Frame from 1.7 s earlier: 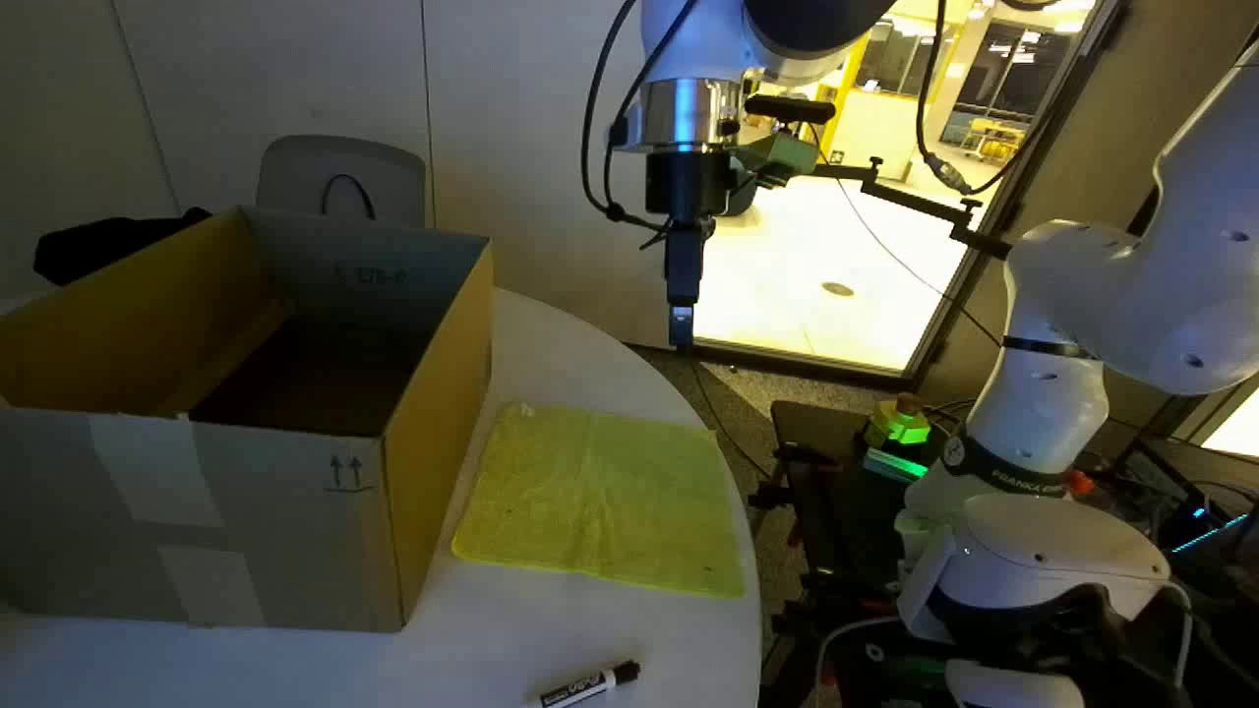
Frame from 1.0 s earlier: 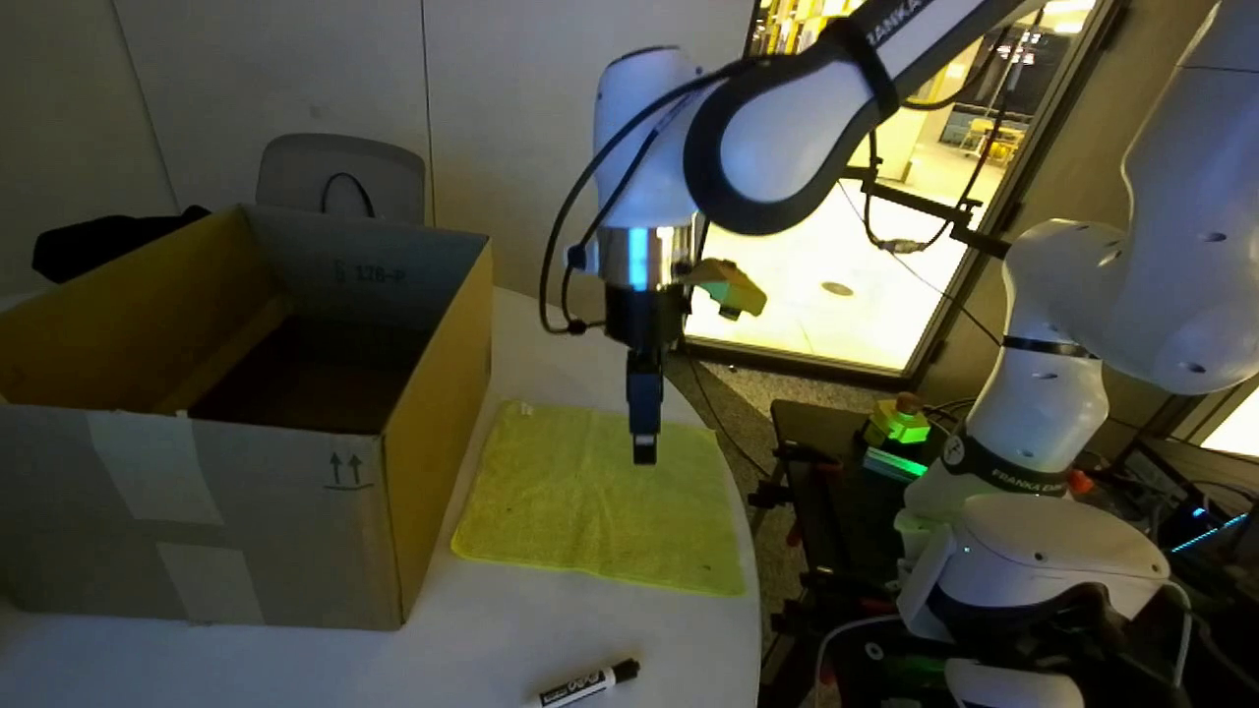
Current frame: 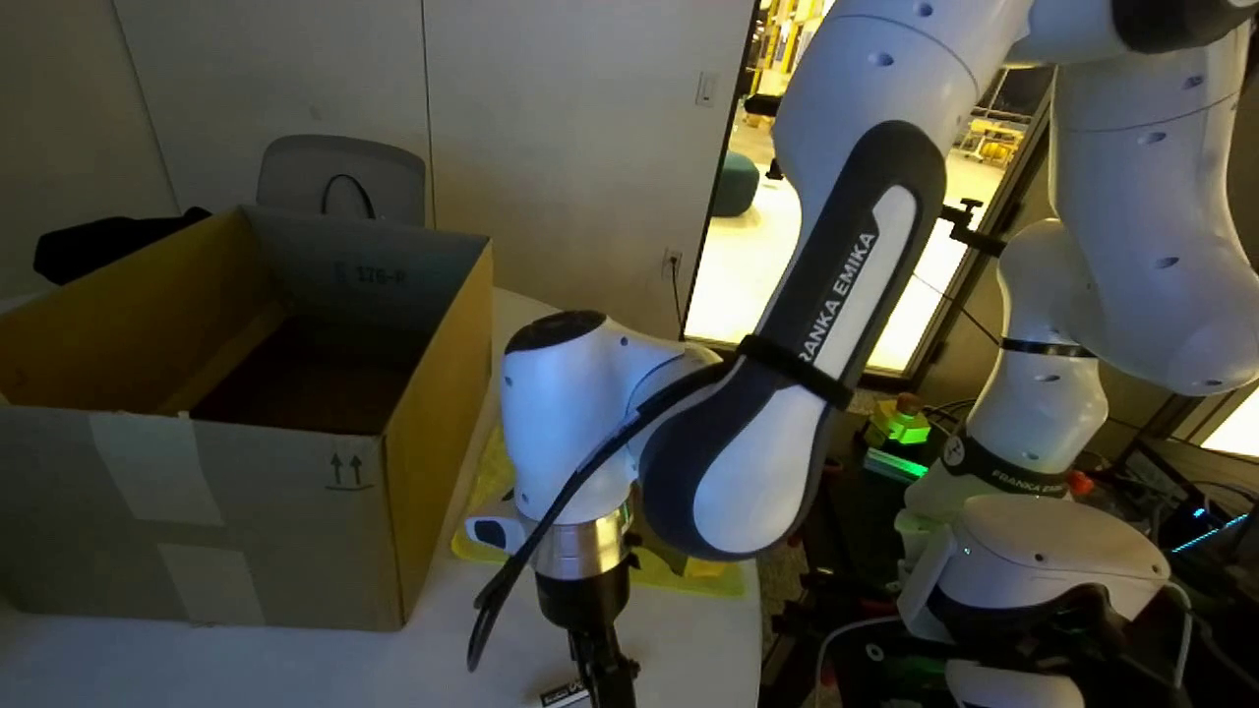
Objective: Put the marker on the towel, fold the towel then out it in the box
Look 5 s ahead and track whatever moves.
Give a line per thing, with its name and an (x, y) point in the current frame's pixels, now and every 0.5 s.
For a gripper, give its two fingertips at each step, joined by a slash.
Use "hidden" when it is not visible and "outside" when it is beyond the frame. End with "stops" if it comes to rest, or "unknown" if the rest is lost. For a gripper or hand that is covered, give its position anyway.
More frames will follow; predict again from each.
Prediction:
black and white marker: (586, 686) (586, 686) (583, 658) (579, 628) (577, 590) (581, 509) (582, 474) stops
gripper: (582, 655)/outside (562, 678)/outside (564, 695)/outside (575, 664)/(586, 681) (567, 591)/(574, 607) (572, 509)/(572, 521) (577, 471)/(572, 480) (577, 470)/(568, 487) (569, 452)/(548, 492) (571, 503)/(560, 554) (583, 530)/(576, 584)

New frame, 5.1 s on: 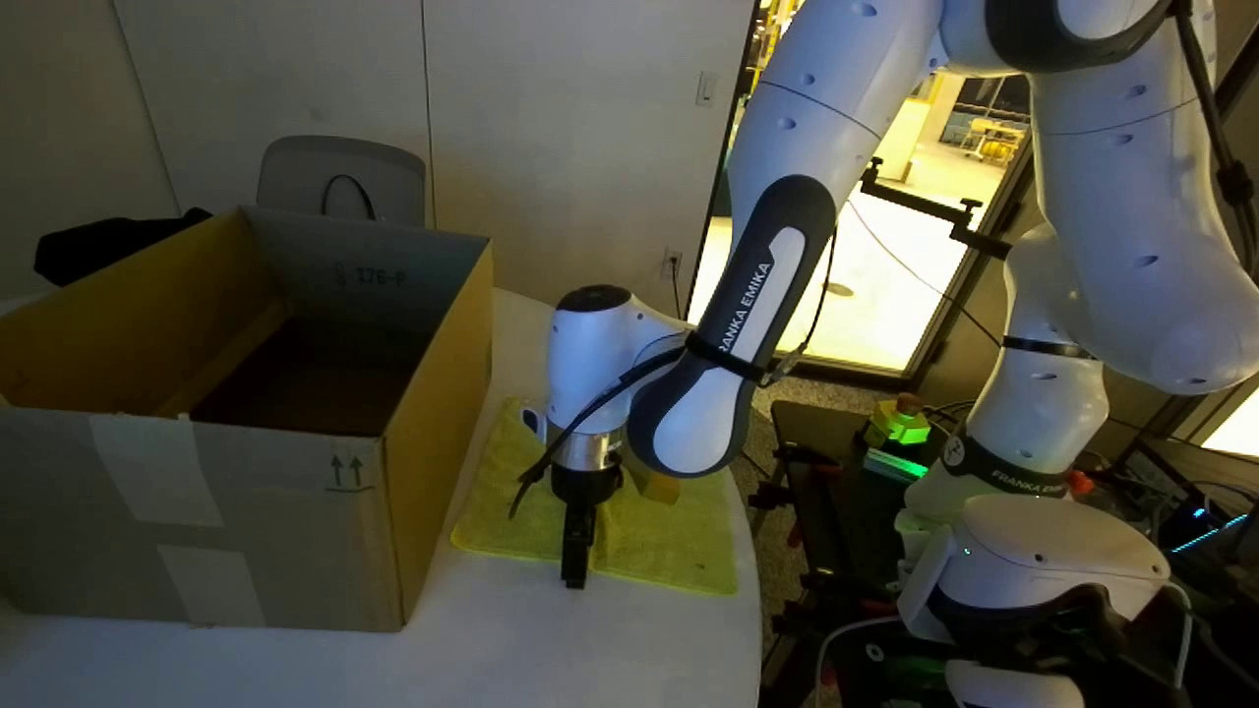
yellow towel: (598, 494) (594, 501) (594, 499) (607, 483) (613, 465) (616, 455) stops
gripper: (582, 531)/(575, 585) (573, 547)/(570, 573) (555, 529)/(553, 535) (564, 462)/(561, 466) (604, 422)/(600, 424) (632, 406)/(625, 407) (635, 414)/(604, 421) (651, 421)/(614, 441) (685, 458)/(661, 489) (706, 466)/(685, 500) (696, 468)/(675, 504)

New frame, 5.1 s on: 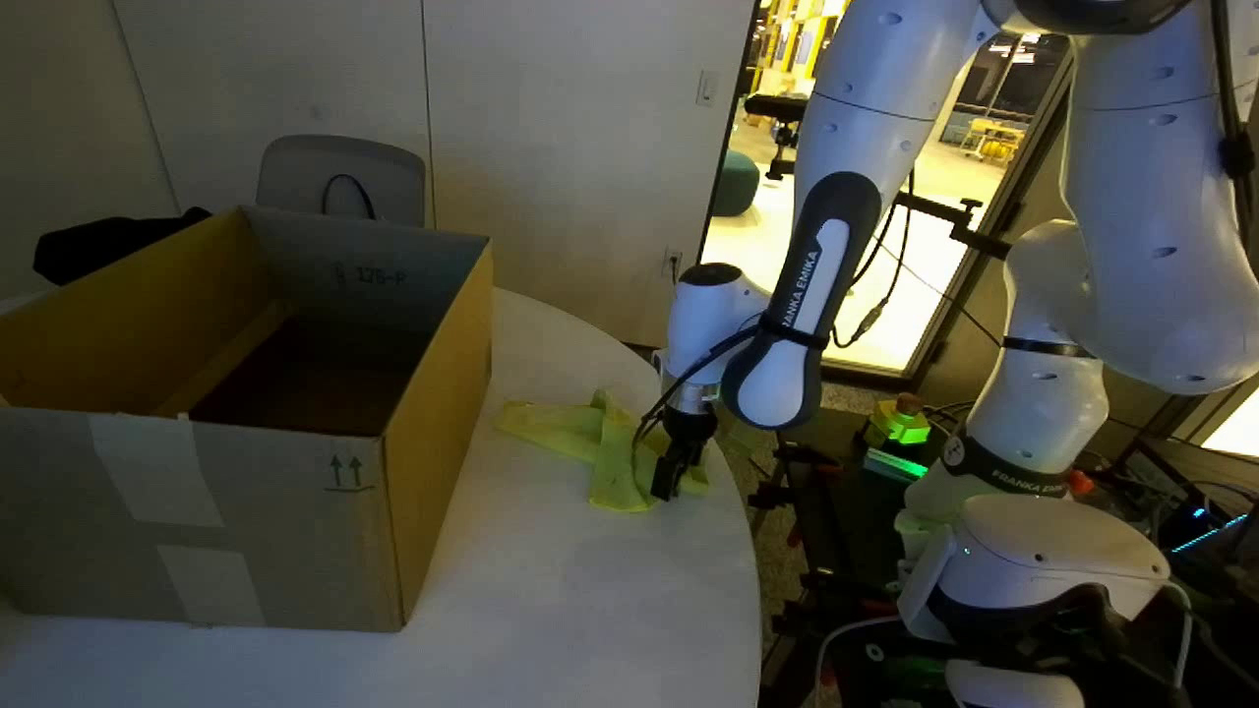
yellow towel: (612, 450) (606, 443) (600, 436) (589, 423) (567, 400) (550, 398) stops
gripper: (690, 469)/(670, 503) (677, 482)/(669, 495) (678, 467)/(676, 470) (652, 407)/(650, 411) (600, 353)/(596, 355) (563, 383)/(557, 385) (547, 418)/(531, 426) (554, 385)/(516, 405) (570, 360)/(542, 389) (582, 353)/(570, 387) (567, 376)/(557, 408)

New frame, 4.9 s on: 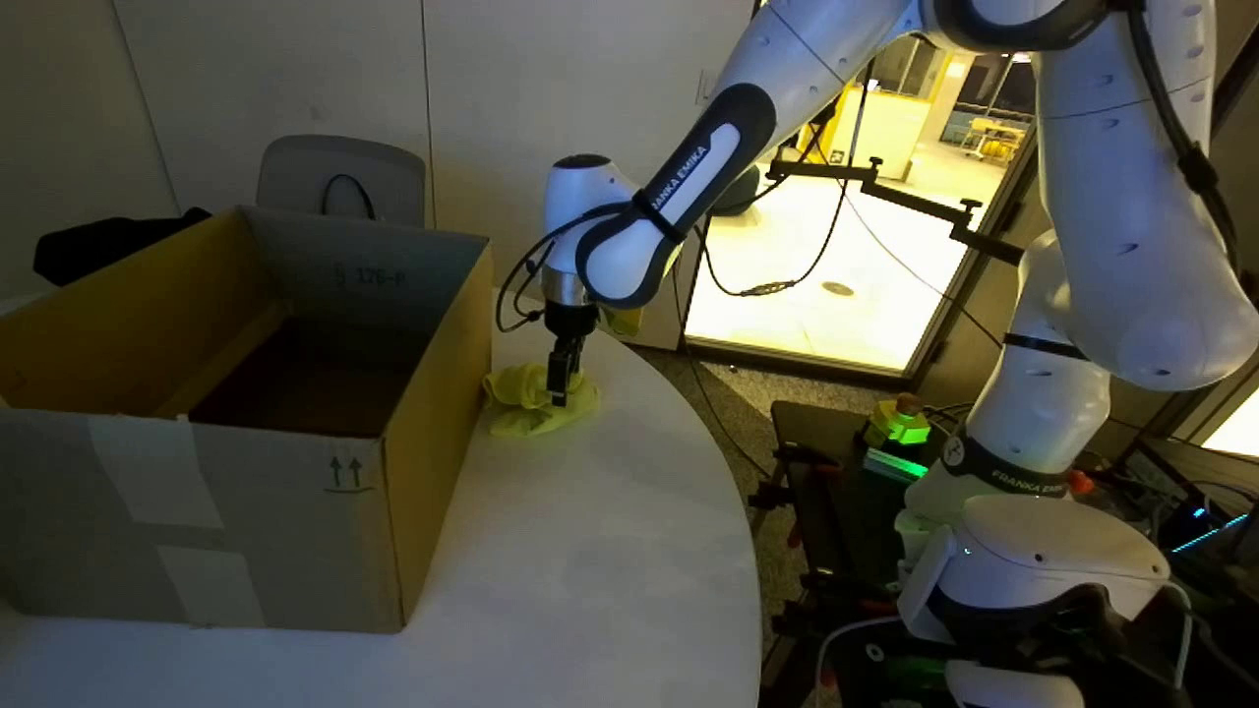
yellow towel: (541, 399) (539, 395) (531, 384) (529, 379) (527, 360) (518, 314) (505, 258) (456, 211) (396, 232) (367, 307) (338, 381)
gripper: (571, 371)/(560, 403) (551, 378)/(542, 408) (537, 383)/(532, 406) (543, 390)/(542, 397) (539, 359)/(538, 362) (515, 293)/(512, 295) (503, 211)/(499, 212) (462, 147)/(457, 146) (378, 173)/(373, 173) (347, 273)/(332, 278) (367, 257)/(331, 273)

